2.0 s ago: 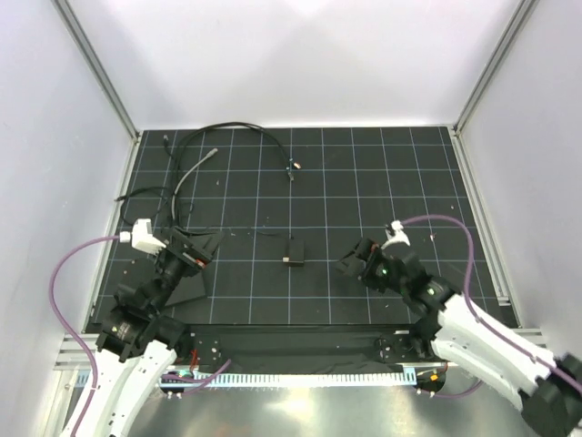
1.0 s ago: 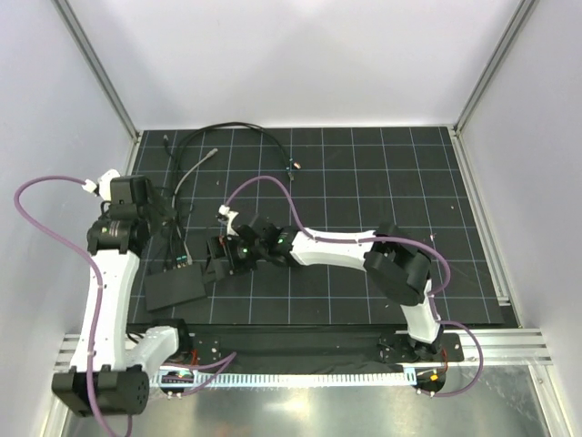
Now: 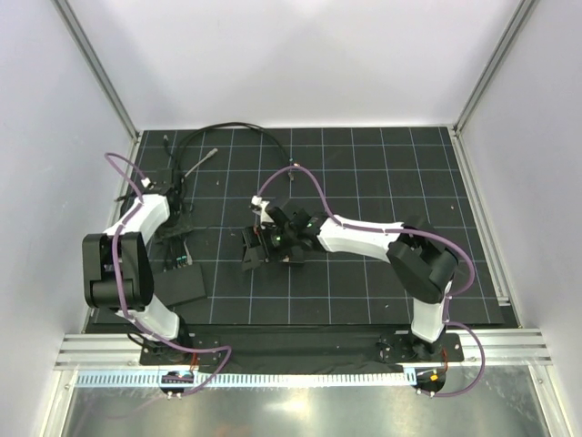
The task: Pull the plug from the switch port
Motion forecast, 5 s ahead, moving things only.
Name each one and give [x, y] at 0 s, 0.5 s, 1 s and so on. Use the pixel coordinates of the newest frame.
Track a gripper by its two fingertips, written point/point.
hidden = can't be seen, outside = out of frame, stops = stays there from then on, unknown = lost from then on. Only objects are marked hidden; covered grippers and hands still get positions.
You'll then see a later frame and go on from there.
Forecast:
grey ethernet cable: [176, 198] [178, 199] [185, 201] stops
black network switch: [175, 287] [177, 287] [182, 289] [185, 290] [185, 290] [187, 289] [202, 285] [210, 284] [207, 286] [201, 289] [201, 290]
short black ethernet cable: [172, 200] [175, 201] [181, 202] [184, 202] stops
looped black cable: [150, 202] [152, 203] [157, 205] [159, 206] [159, 206] [159, 206] [162, 207] stops
left gripper: [193, 230]/[160, 240] [198, 233]/[170, 243] [210, 240]/[185, 247] [213, 237]/[190, 248] [201, 234]/[177, 247] [195, 234]/[172, 248] [200, 235]/[180, 248] [196, 241]/[180, 254] [204, 268]/[186, 285] [202, 276]/[182, 294] [200, 275]/[182, 295]
right gripper: [244, 251]/[244, 270] [242, 246]/[243, 265] [238, 240]/[237, 258] [231, 237]/[229, 257] [229, 236]/[226, 256] [227, 236]/[223, 254] [226, 236]/[221, 254] [229, 236]/[225, 253] [227, 249]/[228, 267] [229, 241]/[226, 259] [219, 245]/[220, 259]

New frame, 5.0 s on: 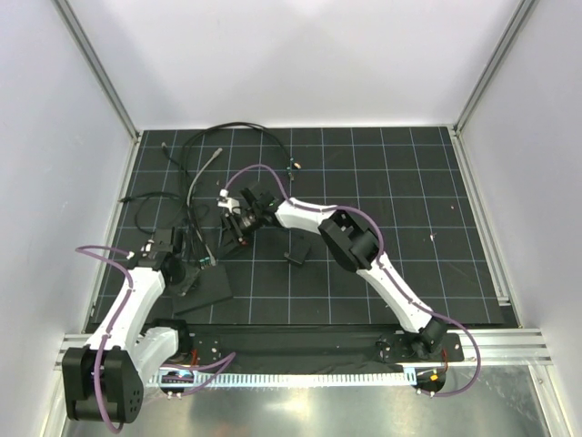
grey ethernet cable: [189, 201] [189, 201] [189, 201] [188, 200] [181, 195] [181, 191] [199, 206] [225, 211] [255, 234] [253, 244] [253, 244]
black network switch: [201, 290] [201, 290] [201, 290] [201, 289] [202, 283] [202, 283] [205, 286] [210, 289] [214, 294] stops
long black cable with teal plugs: [200, 134] [200, 134] [200, 134] [200, 134] [197, 133] [197, 133] [199, 133] [204, 134] [215, 136] stops
long black cable with teal plugs: [203, 133] [203, 133] [203, 133] [202, 133] [200, 132] [200, 132] [202, 133] [207, 133] [217, 136] stops
short black ethernet cable: [186, 202] [186, 202] [186, 202] [185, 202] [179, 199] [179, 198] [186, 200] [195, 201] [205, 203] stops
looped black cable: [165, 208] [165, 208] [165, 208] [164, 207] [158, 206] [157, 206] [162, 207] [171, 209] [177, 212] stops
left gripper: [200, 275]/[182, 295] [199, 276]/[182, 295] [199, 277]/[182, 295] [200, 276]/[182, 294] [202, 271]/[185, 290] [202, 271]/[184, 290] [197, 256]/[184, 271] [194, 244]/[185, 255] [195, 244]/[183, 257] [199, 258]/[183, 277] [206, 269]/[188, 291]
right gripper: [219, 245]/[220, 259] [212, 252]/[216, 263] [210, 255]/[214, 264] [209, 255]/[213, 262] [207, 249]/[209, 253] [210, 242]/[213, 246] [236, 226]/[239, 229] [265, 198]/[270, 202] [296, 177]/[305, 187] [252, 226]/[266, 227] [251, 251]/[264, 245]

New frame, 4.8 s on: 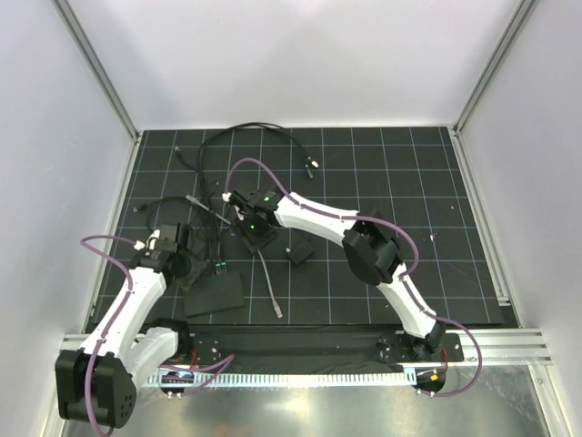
grey ethernet cable: [253, 244] [253, 244] [260, 238] [264, 220] [254, 207] [274, 188] [269, 205] [275, 206] [280, 206] [284, 216] [288, 223]
long black cable with teal plugs: [215, 136] [215, 136] [216, 135] [222, 131] [237, 138] [249, 140] [251, 142] [261, 149] stops
long black cable with teal plugs: [217, 136] [217, 136] [218, 135] [225, 131] [240, 137] [251, 139] [254, 142] [264, 149] stops
short black ethernet cable: [205, 203] [205, 203] [207, 203] [216, 205] [220, 204] [227, 204] [226, 203] [234, 204] stops
looped black cable: [177, 212] [177, 212] [180, 212] [193, 208] [197, 203] [205, 202] [201, 202] [212, 199] [216, 199] stops
left gripper: [206, 269]/[187, 290] [206, 271]/[188, 294] [206, 271]/[189, 293] [206, 269]/[190, 292] [206, 269]/[190, 291] [206, 269]/[190, 291] [206, 269]/[190, 291] [207, 267]/[191, 291] [211, 245]/[192, 265] [228, 224]/[206, 235] [245, 212]/[220, 215]
right gripper: [250, 252]/[265, 245] [254, 249]/[263, 244] [261, 245]/[268, 241] [264, 227]/[270, 225] [255, 206]/[259, 210] [280, 185]/[282, 190] [279, 205]/[281, 210] [288, 205]/[291, 209] [288, 206]/[290, 210] [287, 216]/[290, 220] [289, 224]/[291, 228]

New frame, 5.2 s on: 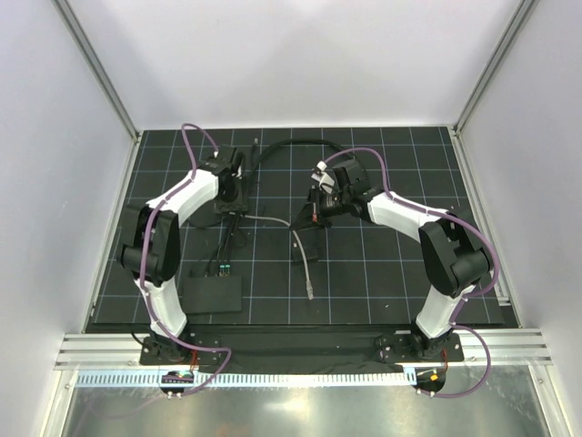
grey ethernet cable: [288, 224] [289, 225] [291, 230] [295, 232] [321, 217] [371, 197] [421, 177] [429, 203] [435, 207] stops
long black cable with teal plugs: [265, 151] [263, 150] [255, 146] [241, 140] [233, 142] stops
long black cable with teal plugs: [267, 151] [266, 150] [259, 145] [255, 141] [271, 149] stops
short black ethernet cable: [237, 204] [236, 204] [231, 204] [225, 205] [226, 204] [234, 210] [242, 216] stops
left gripper: [246, 211]/[222, 213] [243, 212]/[219, 214] [235, 211]/[212, 214] [222, 210]/[200, 216] [216, 210]/[188, 221] [217, 208]/[189, 219] [218, 207]/[191, 217] [215, 212]/[189, 227] [212, 234]/[189, 255] [205, 258]/[187, 280] [206, 269]/[188, 289]
right gripper: [289, 225]/[292, 229] [290, 226]/[293, 230] [295, 231]/[297, 235] [303, 235]/[306, 240] [332, 220]/[335, 225] [376, 193]/[380, 197] [420, 167]/[424, 170] [426, 204]/[431, 204] [389, 192]/[403, 192] [278, 198]/[281, 207] [249, 230]/[253, 241]

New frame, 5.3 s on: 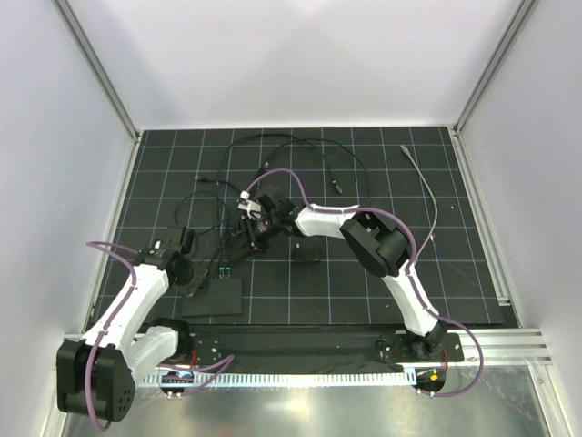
black network switch: [212, 297] [212, 297] [212, 297] [211, 297] [204, 293] [193, 284] [191, 283] stops
long black cable with teal plugs: [274, 152] [274, 152] [274, 152] [272, 152] [262, 151] [250, 146] [247, 145] stops
short black ethernet cable: [242, 216] [242, 216] [239, 216] [236, 215] [225, 212] [213, 205] stops
looped black cable: [214, 204] [214, 204] [212, 203] [210, 203] [201, 201] [190, 196] [188, 196] stops
left gripper: [207, 276]/[189, 296] [208, 278]/[190, 298] [208, 278]/[190, 298] [208, 278]/[190, 298] [204, 276]/[187, 296] [198, 271]/[182, 291] [194, 268]/[179, 288] [190, 265]/[175, 286] stops
right gripper: [229, 252]/[234, 264] [228, 263]/[231, 273] [225, 266]/[230, 275] [222, 267]/[228, 275] [213, 264]/[218, 271] [204, 257]/[208, 263] [201, 256]/[205, 262] [199, 255]/[203, 261] [209, 234]/[212, 240] [212, 236]/[216, 245] [206, 246]/[210, 254]

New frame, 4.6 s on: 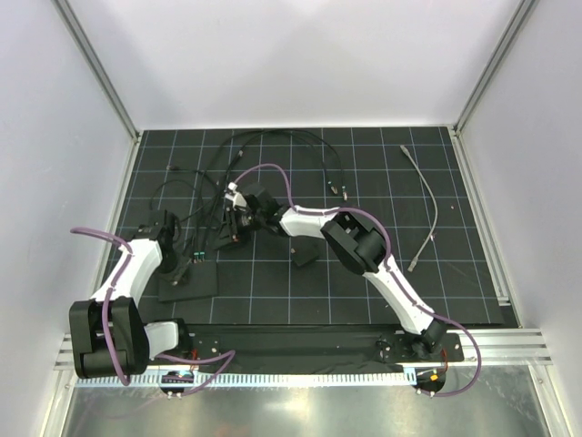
black network switch: [188, 281] [188, 281] [188, 281] [187, 281] [185, 280] [185, 278] [191, 274] [189, 271] [187, 267] [184, 272] [182, 277]
long black cable with teal plugs: [245, 145] [245, 145] [245, 145] [243, 144] [241, 144] [233, 139] stops
short black ethernet cable: [209, 203] [209, 203] [209, 203] [208, 203] [205, 202] [202, 200] [204, 198] [199, 195] [195, 193] [199, 197] [203, 200]
looped black cable: [185, 195] [185, 195] [185, 195] [183, 194] [181, 193] [176, 192] [175, 191] [171, 189] [166, 188] [170, 191] [174, 193]
left gripper: [189, 264]/[174, 285] [189, 264]/[174, 285] [189, 264]/[174, 285] [189, 263]/[173, 284] [187, 262]/[173, 283] [187, 261]/[171, 281] [194, 254]/[176, 270] [195, 250]/[177, 266] [196, 246]/[177, 262] [196, 252]/[177, 267] [195, 258]/[177, 274]
right gripper: [212, 240]/[216, 250] [204, 248]/[208, 256] [199, 252]/[204, 259] [197, 253]/[201, 259] [195, 252]/[198, 258] [194, 250]/[197, 256] [200, 247]/[203, 252] [202, 234]/[204, 241] [204, 221]/[205, 229] [207, 236]/[210, 246] [209, 248]/[213, 259]

